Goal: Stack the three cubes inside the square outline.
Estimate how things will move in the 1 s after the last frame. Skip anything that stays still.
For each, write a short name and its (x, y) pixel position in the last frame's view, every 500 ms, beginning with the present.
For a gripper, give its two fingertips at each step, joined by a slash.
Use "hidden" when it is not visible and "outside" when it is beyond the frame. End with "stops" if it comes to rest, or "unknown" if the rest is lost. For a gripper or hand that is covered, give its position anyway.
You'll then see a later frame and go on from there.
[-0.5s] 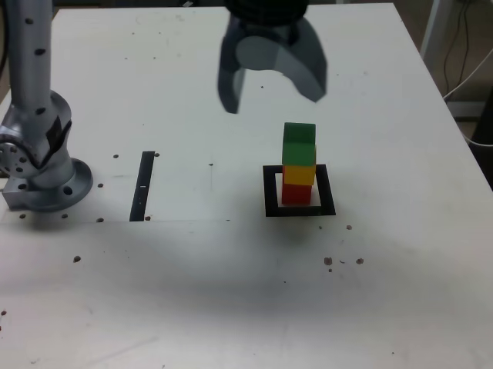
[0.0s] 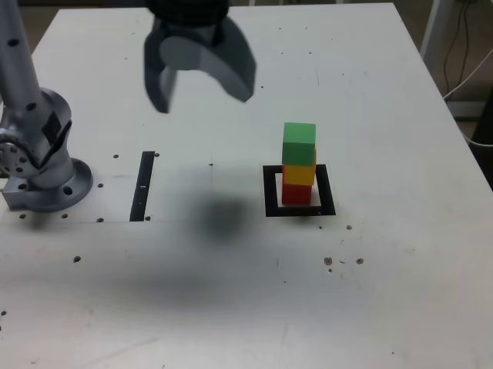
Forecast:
gripper: (245, 116)/(170, 101) (190, 150)/(119, 135) (174, 177)/(106, 163)

